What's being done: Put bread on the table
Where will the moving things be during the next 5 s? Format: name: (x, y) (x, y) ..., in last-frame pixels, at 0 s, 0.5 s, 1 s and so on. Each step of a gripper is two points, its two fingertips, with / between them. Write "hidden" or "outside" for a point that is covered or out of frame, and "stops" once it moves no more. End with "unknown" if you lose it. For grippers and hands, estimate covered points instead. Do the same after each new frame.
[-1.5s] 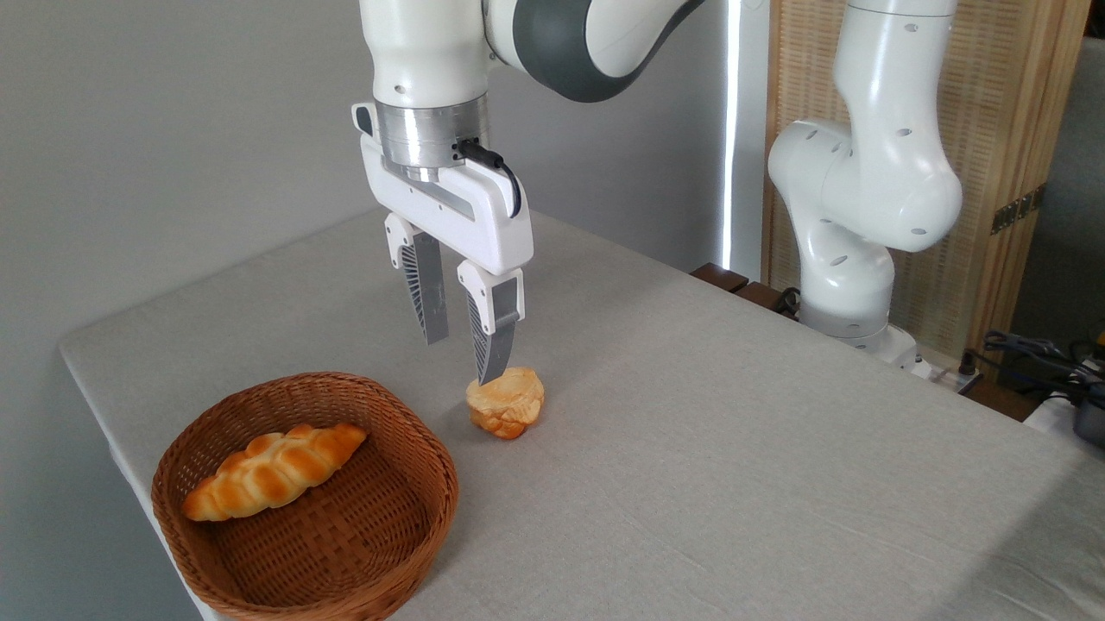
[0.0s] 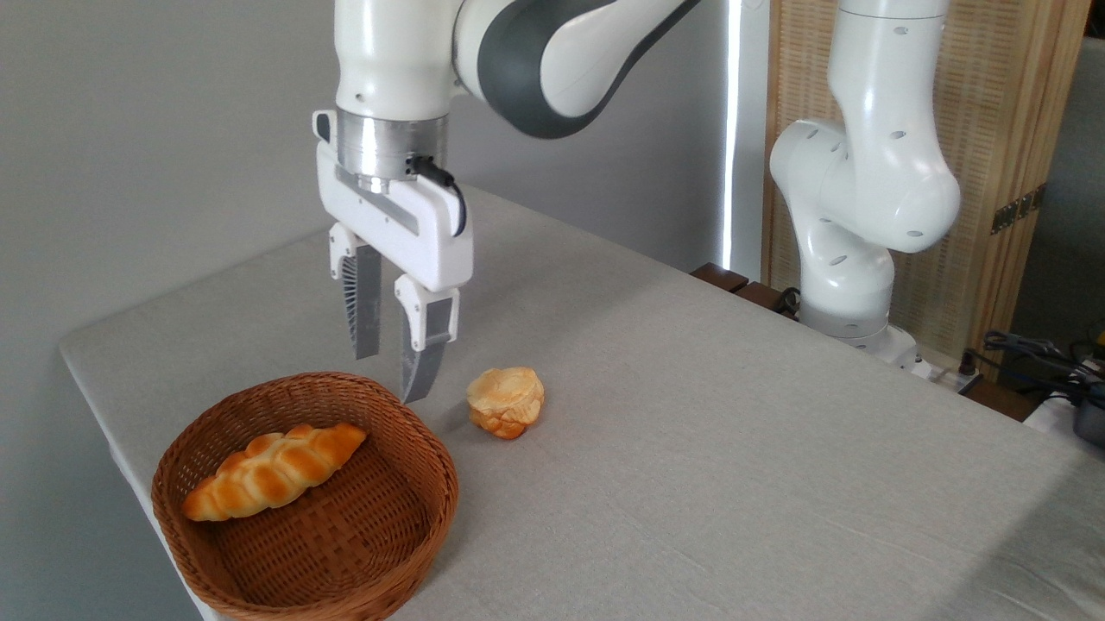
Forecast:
robot gripper: (363, 357)/(409, 402) (325, 380)/(372, 426) (288, 403)/(334, 451) (275, 416)/(322, 463) (282, 427)/(326, 474) (257, 438)/(300, 486) (226, 448)/(268, 499) (223, 448)/(264, 499) (235, 454)/(274, 504) (242, 457)/(282, 507) (243, 439)/(269, 475)

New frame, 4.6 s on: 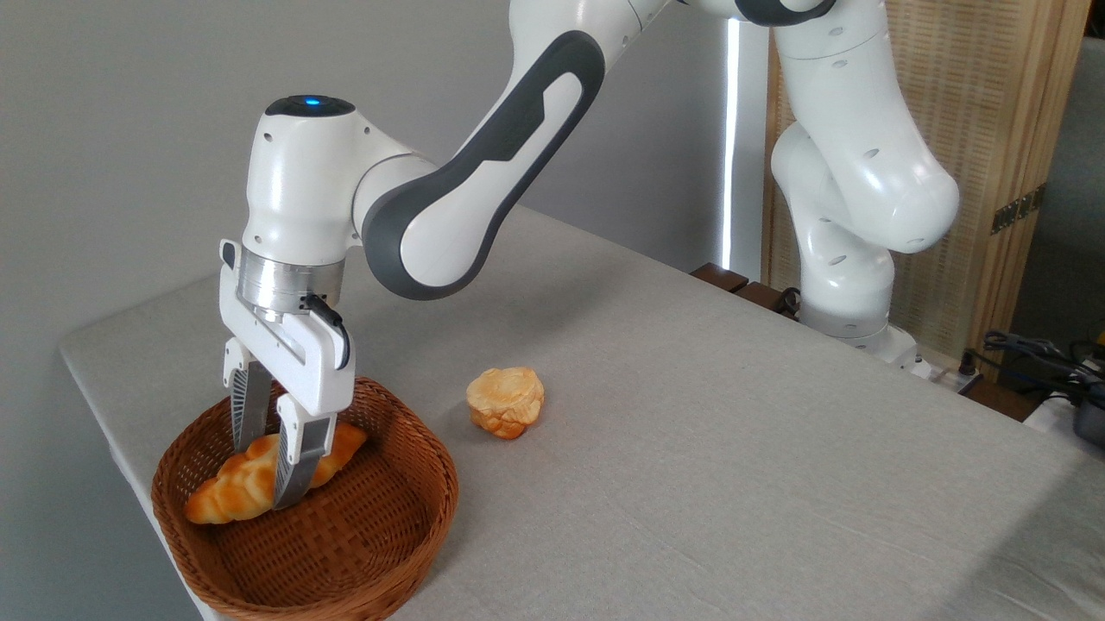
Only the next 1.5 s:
long braided bread: (274, 474) (262, 443) (332, 382) (433, 322)
robot gripper: (243, 457)/(283, 507) (240, 427)/(265, 463) (307, 363)/(337, 399) (403, 308)/(440, 342)

